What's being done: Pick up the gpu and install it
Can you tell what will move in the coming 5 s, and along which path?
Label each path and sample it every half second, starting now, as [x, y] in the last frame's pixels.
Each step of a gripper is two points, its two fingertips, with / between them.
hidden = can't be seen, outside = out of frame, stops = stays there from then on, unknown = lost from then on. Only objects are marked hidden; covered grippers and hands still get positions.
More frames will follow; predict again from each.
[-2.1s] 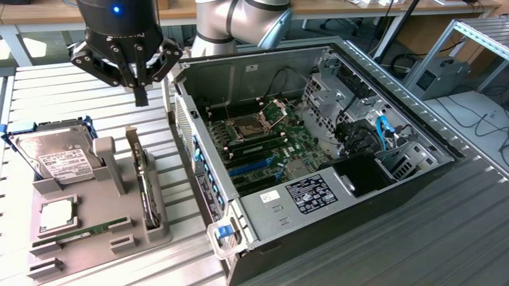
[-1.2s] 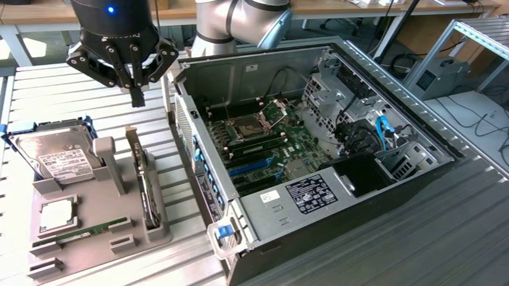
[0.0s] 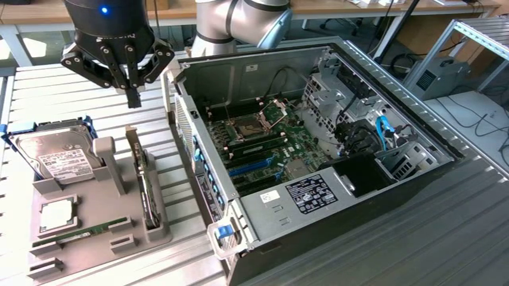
gripper: [193, 95]/[193, 95] [191, 96]/[191, 96] [191, 98]/[190, 98] [191, 99]/[191, 99] [191, 100]/[191, 100] [192, 102]/[191, 102] [192, 104]/[192, 104] [193, 107]/[192, 107] [193, 110]/[193, 110] [194, 112]/[193, 112] [194, 114]/[194, 114]

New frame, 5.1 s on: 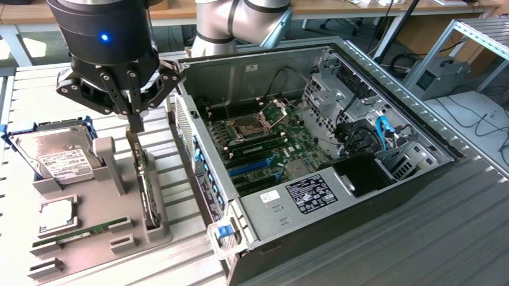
gripper: [194, 114]/[194, 115] [195, 117]/[194, 117] [195, 120]/[195, 120] [196, 122]/[195, 122] [196, 124]/[196, 124] [199, 138]/[199, 138] [202, 149]/[201, 150] [205, 164]/[205, 164] [206, 167]/[205, 167] [207, 171]/[206, 171] [207, 173]/[207, 173]

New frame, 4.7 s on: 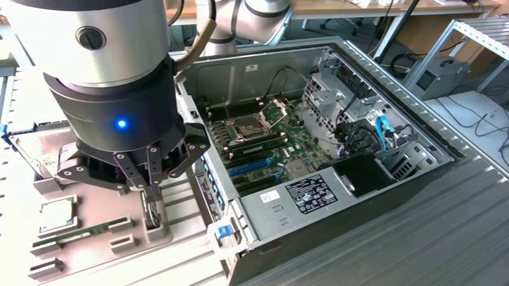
gripper: [207, 172]/[206, 172] [207, 174]/[207, 174] [208, 177]/[207, 177] [208, 179]/[208, 180] [209, 182]/[208, 182] [209, 184]/[209, 184] [210, 187]/[210, 187] [211, 190]/[210, 190] [211, 192]/[211, 192] [212, 195]/[211, 195] [213, 198]/[212, 198]

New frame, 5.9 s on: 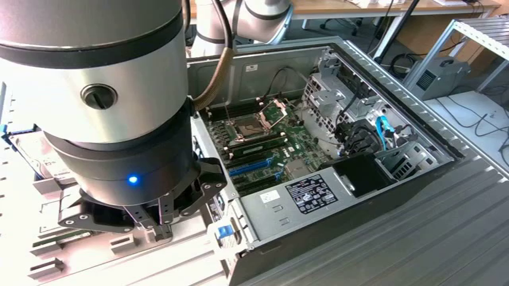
gripper: [214, 203]/[213, 203] [214, 206]/[214, 206] [215, 209]/[215, 210] [216, 212]/[215, 212] [216, 215]/[216, 215] [217, 218]/[216, 218] [218, 221]/[217, 221] [218, 224]/[218, 224] [219, 227]/[218, 227] [220, 230]/[219, 230] [220, 233]/[220, 233]

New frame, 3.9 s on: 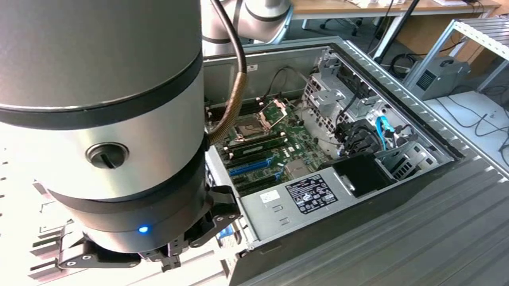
gripper: [219, 227]/[218, 227] [219, 229]/[219, 229] [220, 232]/[220, 233] [221, 236]/[220, 236] [222, 239]/[221, 239] [222, 242]/[222, 243] [223, 246]/[223, 246] [224, 250]/[223, 250] [225, 253]/[224, 254] stops

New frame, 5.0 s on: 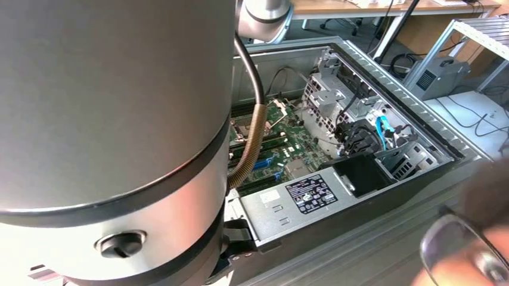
gripper: [226, 257]/[225, 257] [225, 255]/[225, 255] [225, 255]/[225, 255] [225, 254]/[224, 255] [225, 254]/[225, 255] [225, 253]/[224, 253] [223, 245]/[222, 245] [221, 237]/[220, 237] [218, 222]/[217, 222] [213, 204]/[213, 204] [210, 190]/[210, 190]

